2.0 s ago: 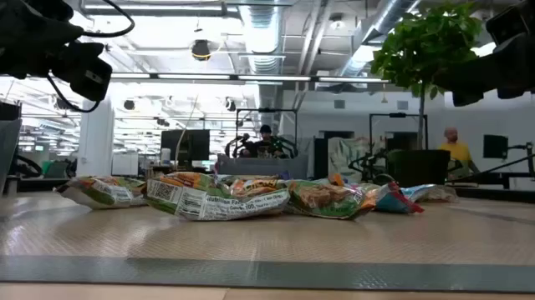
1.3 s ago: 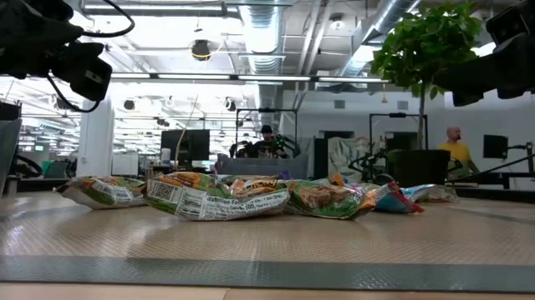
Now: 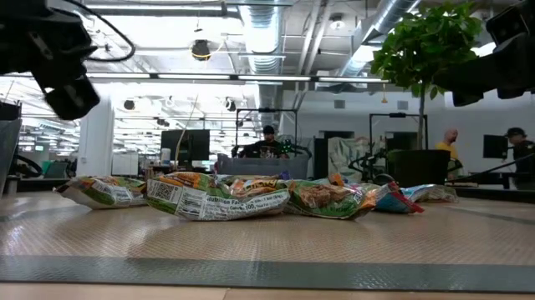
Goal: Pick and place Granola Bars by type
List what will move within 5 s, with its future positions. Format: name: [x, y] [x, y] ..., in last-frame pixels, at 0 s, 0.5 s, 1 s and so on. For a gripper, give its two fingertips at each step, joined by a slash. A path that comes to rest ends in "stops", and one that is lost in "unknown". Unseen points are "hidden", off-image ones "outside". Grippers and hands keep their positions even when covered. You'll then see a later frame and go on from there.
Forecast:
blue granola bar packet: hidden hidden hidden hidden hidden hidden hidden hidden hidden [292, 144] [265, 103]
robot's left gripper: [95, 49]/[85, 27] [137, 72]/[135, 56] [138, 85]/[139, 71] [138, 84]/[139, 70] [151, 25]/[151, 10] [181, 64]/[187, 56] [192, 68]/[199, 61] [191, 71]/[197, 65] stops
robot's right gripper: [444, 76]/[433, 82] [444, 76]/[433, 82] [437, 13]/[429, 31] [430, 4]/[423, 20] [394, 19]/[393, 37] [359, 89]/[360, 96] [337, 148]/[329, 145] [330, 187]/[323, 182] [332, 189]/[331, 188] [276, 130]/[276, 130] [273, 109]/[274, 109]

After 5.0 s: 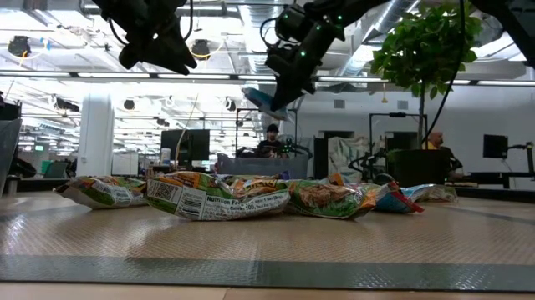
purple granola bar packet: hidden hidden hidden hidden hidden hidden hidden [308, 181] [257, 137] [288, 159] hidden
robot's left gripper: [189, 73]/[195, 67] [190, 72]/[196, 67] [194, 49]/[192, 37] [186, 55]/[184, 44] [185, 57]/[182, 46] [184, 58]/[182, 47] [184, 58]/[182, 47] [187, 58]/[186, 46] [206, 54]/[210, 45] [203, 60]/[209, 53] [204, 47]/[204, 36]
robot's right gripper: [273, 109]/[274, 109] [274, 111]/[278, 112] [302, 105]/[299, 110] [295, 140]/[289, 140] [302, 171]/[294, 169] [306, 181]/[296, 176] [309, 191]/[301, 187] [304, 188]/[304, 187] [260, 125]/[260, 126] [286, 139]/[291, 140] [286, 120]/[288, 130]

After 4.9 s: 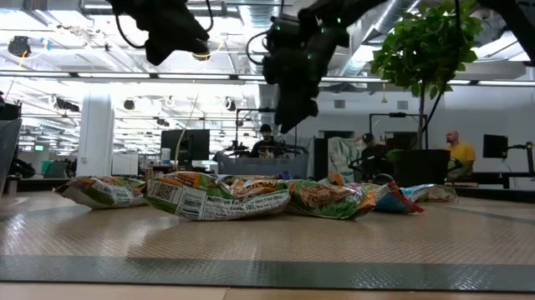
purple granola bar packet: [249, 186] [249, 186] [245, 187] [240, 187] [237, 187] [235, 187] [235, 187] [232, 178] [229, 168] hidden hidden
green and orange granola bar packet: [328, 199] [328, 199] [326, 199] [316, 199] [309, 199] [309, 199] stops
robot's left gripper: [206, 48]/[207, 37] [183, 61]/[181, 50] [161, 63]/[157, 51] [158, 64]/[153, 51] [158, 64]/[153, 51] [159, 64]/[154, 52] [159, 63]/[154, 51] [158, 64]/[153, 52] [159, 64]/[155, 51] [193, 53]/[194, 44] [193, 57]/[196, 50]
robot's right gripper: [277, 123]/[281, 131] [261, 105]/[261, 112] [236, 176]/[238, 177] [233, 194]/[235, 193] [232, 184]/[233, 184] [226, 183]/[230, 183] [209, 170]/[217, 172] [214, 196]/[222, 194] [226, 189]/[228, 188] [229, 137]/[231, 138] [268, 139]/[270, 139]

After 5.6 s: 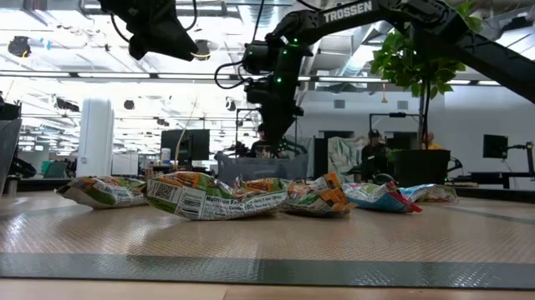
red and green granola bar packet: [426, 193] [426, 193] [426, 193] [426, 193] [426, 193] [427, 191] [440, 155] [484, 72] hidden hidden hidden
robot's left gripper: [193, 58]/[197, 51] [195, 55]/[198, 47] [203, 47]/[206, 38] [240, 59]/[244, 49] [252, 61]/[255, 51] [252, 50]/[253, 37] [250, 39]/[250, 23] outside outside outside [257, 4]/outside
robot's right gripper: [266, 140]/[273, 141] [283, 58]/[284, 70] [366, 48]/[363, 60] [444, 132]/[434, 135] [431, 184]/[415, 181] [427, 208]/[415, 204] [410, 172]/[410, 172] [482, 65]/[480, 69] outside outside [447, 76]/[445, 98]

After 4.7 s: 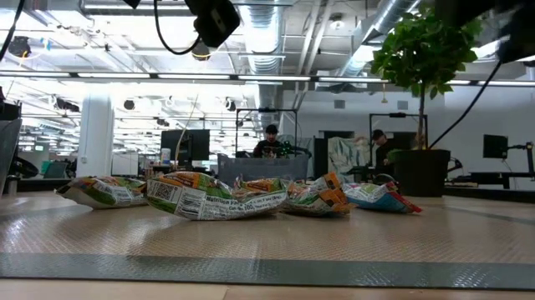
red and green granola bar packet: hidden hidden hidden hidden hidden hidden [354, 191] [392, 97] [436, 17] [476, 2] hidden
robot's left gripper: outside [261, 26]/[261, 10] [253, 50]/[256, 38] [252, 54]/[256, 41] [251, 56]/[255, 44] [251, 57]/[255, 45] [251, 57]/[255, 45] [251, 48]/[252, 35] [249, 40]/[247, 25] [246, 30]/[241, 15] [243, 25]/[237, 9]
robot's right gripper: outside [389, 103]/[396, 117] [374, 158]/[372, 161] [366, 184]/[350, 182] [361, 183]/[343, 181] [358, 194]/[342, 192] [355, 198]/[347, 197] [353, 136]/[351, 139] [440, 15]/[440, 24] outside outside

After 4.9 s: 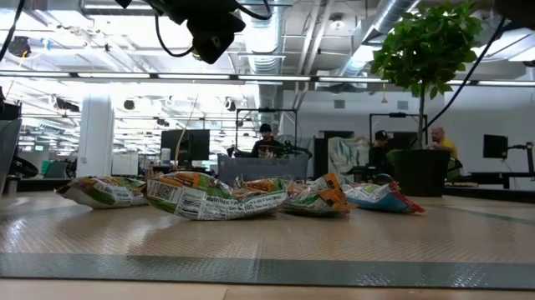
red and blue granola bar packet: [382, 197] [382, 197] [382, 197] [382, 197] [382, 197] [381, 196] [380, 180] [386, 71] hidden hidden hidden
robot's left gripper: [243, 25]/[237, 9] [243, 25]/[237, 9] [250, 43]/[249, 29] [246, 59]/[248, 47] [242, 51]/[241, 39] [239, 49]/[239, 37] [239, 51]/[239, 39] [241, 22]/[236, 7] outside outside outside
robot's right gripper: outside outside [413, 101]/[425, 113] [352, 135]/[377, 145] [355, 172]/[382, 182] [353, 210]/[380, 219] [350, 202]/[354, 203] [362, 73]/[365, 78] outside outside [443, 69]/[449, 99]

